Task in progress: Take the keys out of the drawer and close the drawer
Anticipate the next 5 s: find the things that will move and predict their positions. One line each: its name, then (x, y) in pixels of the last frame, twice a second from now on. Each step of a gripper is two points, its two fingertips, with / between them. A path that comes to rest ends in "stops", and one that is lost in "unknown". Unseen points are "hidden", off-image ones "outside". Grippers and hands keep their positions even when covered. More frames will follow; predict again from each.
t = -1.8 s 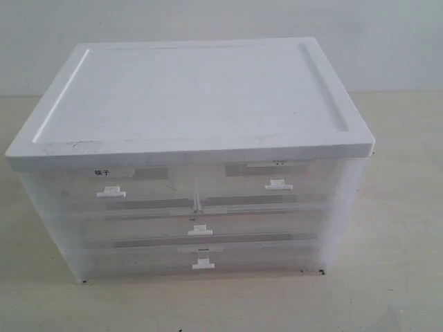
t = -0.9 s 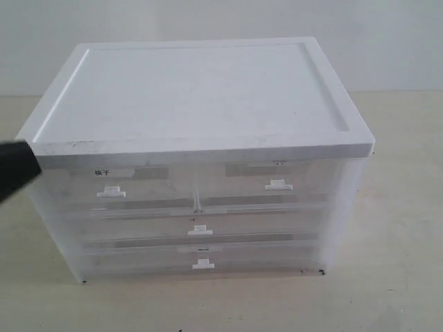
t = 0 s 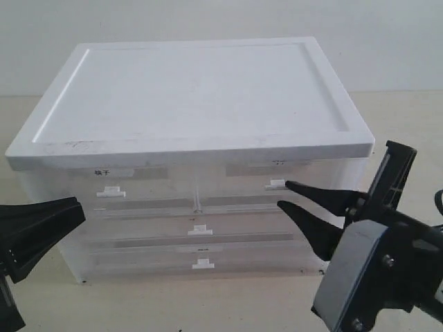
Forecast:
small clear plastic drawer: (277, 183) (277, 178) (277, 173) (277, 188) (265, 206) (255, 217) (253, 218) (251, 218) stops
white-topped plastic drawer cabinet: (192, 156) (192, 154) (192, 152) (190, 154) (181, 156) (174, 158) (174, 160) stops
robot's left gripper: (82, 207)/(83, 210) (82, 207)/(83, 210) (78, 202)/(80, 204) (76, 199)/(78, 201) (76, 199)/(78, 201) (76, 199)/(78, 201) (76, 199)/(78, 201) (76, 199)/(78, 201) (77, 201)/(79, 203) (77, 201)/(79, 204) (78, 204)/(80, 206)
robot's right gripper: (278, 207)/(285, 189) (274, 195)/(279, 178) (280, 181)/(281, 178) (275, 214)/(275, 212) (265, 246)/(265, 244) (254, 263)/(254, 261) (244, 314)/(251, 248) outside/(231, 269) (265, 201)/(289, 144) (290, 250)/(286, 183) (286, 250)/(281, 214)

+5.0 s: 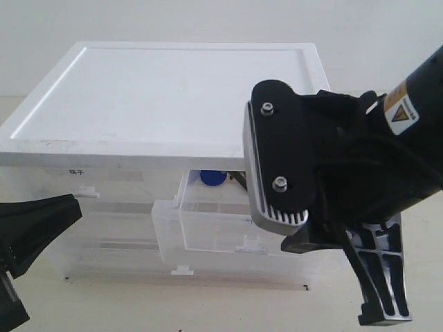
bunch of keys with blue tag: (233, 176) (234, 189) (227, 199) (223, 205) (224, 205) (227, 201) (228, 191) (228, 190) (228, 196) (228, 205) (228, 213)
small clear plastic drawer: (249, 218) (260, 235) (251, 246) (246, 253) (248, 252) (253, 243) (254, 230) (254, 229) (255, 234) (255, 240) (256, 246)
white-topped plastic drawer cabinet: (173, 162) (173, 162) (170, 162) (168, 162) (169, 161) (170, 159) (170, 153) stops
robot's left gripper: (78, 204)/(80, 206) (58, 185)/(60, 186) (58, 184)/(60, 186) (57, 184)/(60, 186) (57, 184)/(60, 186) (61, 188)/(63, 189) (62, 189)/(64, 190) (63, 190)/(65, 191) stops
robot's right gripper: (286, 250)/(281, 214) (302, 267)/(300, 262) (292, 307)/(290, 301) outside/(253, 266) (232, 221)/(251, 159) (211, 237)/(240, 197) (214, 213)/(229, 192) (236, 223)/(254, 188) (247, 328)/(239, 246) (243, 286)/(242, 281) (250, 323)/(249, 318)

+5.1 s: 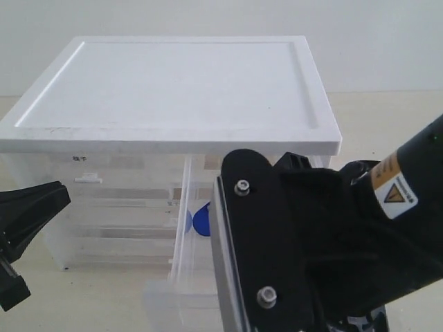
bunch of keys with blue tag: (228, 215) (227, 221) (227, 221) (237, 214) (249, 211) (269, 178) (243, 142) (203, 170) (171, 199) (172, 235) (174, 271)
small clear plastic drawer: (256, 248) (260, 257) (260, 257) (272, 248) stops
robot's right gripper: (249, 327)/(247, 316) (227, 327)/(224, 239) (219, 239)/(245, 191) (227, 225)/(259, 177) (234, 208)/(245, 186) (253, 162)/(268, 139) (223, 85)/(244, 58) (123, 140)/(144, 117) (131, 185)/(147, 161) (148, 182)/(162, 159) (147, 184)/(163, 156)

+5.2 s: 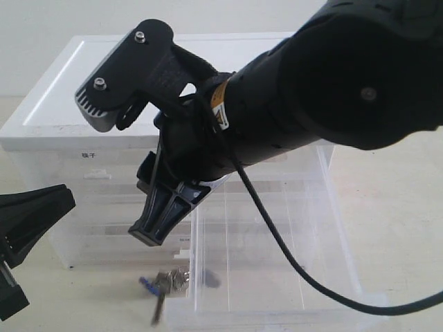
bunch of keys with blue tag: (174, 285) (160, 306) (157, 311) stops
small clear plastic drawer: (274, 246) (274, 246) (274, 246) (274, 236) (273, 225) (273, 213) (273, 210) (273, 210) (276, 195) (273, 191) (260, 201)
white-topped plastic drawer cabinet: (173, 149) (173, 149) (173, 149) (175, 146) (177, 143) (179, 140) (180, 139) (180, 139) (183, 134) (179, 132) (167, 135)
robot's left gripper: (71, 194)/(73, 196) (71, 194)/(73, 196) (73, 196)/(74, 198) (74, 199)/(76, 201) stops
robot's right gripper: (143, 188)/(165, 153) (144, 158)/(161, 133) (227, 233)/(227, 231) outside (256, 287)/(256, 286) (280, 218)/(280, 217) (303, 312)/(292, 253) (298, 282)/(290, 236) (290, 257)/(289, 253) (298, 214)/(297, 211) (288, 261)/(287, 257)

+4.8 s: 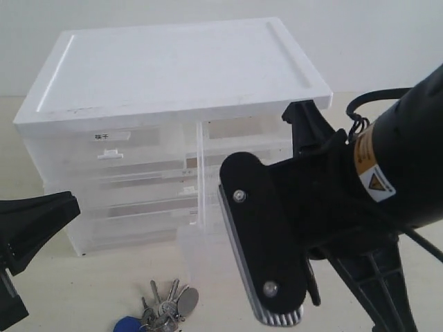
small clear plastic drawer: (269, 196) (248, 209) (223, 180) (211, 176) (207, 170) (218, 154) (244, 135) (253, 123) (253, 123) (254, 119) (254, 111)
white-topped plastic drawer cabinet: (174, 132) (157, 138) (141, 131) (139, 129) (138, 128) (145, 120) (161, 113) (170, 109) stops
robot's left gripper: (76, 201)/(78, 203) (76, 196)/(78, 198) (82, 206)/(84, 208) (112, 251)/(113, 255) (183, 237)/(184, 241) (220, 190)/(221, 193) (226, 147)/(228, 149) (229, 126)/(232, 129) (117, 60)/(120, 64) (103, 68)/(107, 72) (112, 74)/(115, 78)
robot's right gripper: (287, 240)/(286, 237) (268, 244)/(267, 240) (235, 199)/(234, 195) (201, 155)/(199, 112) (213, 96)/(223, 45) (222, 96)/(234, 47) (229, 98)/(241, 49) (282, 157)/(282, 113) (321, 152)/(321, 151) (302, 123)/(302, 123) (278, 97)/(278, 96)

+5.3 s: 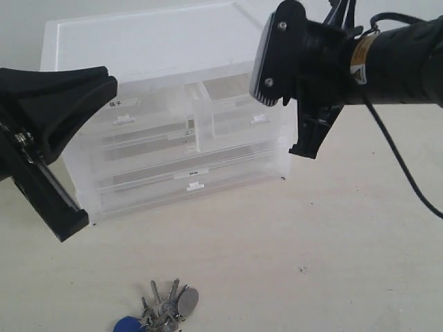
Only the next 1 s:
robot's left gripper: (112, 78)/(115, 81) outside (3, 49)/(6, 48)
robot's right gripper: (273, 85)/(273, 84) (371, 13)/(371, 13) (337, 24)/(337, 24)

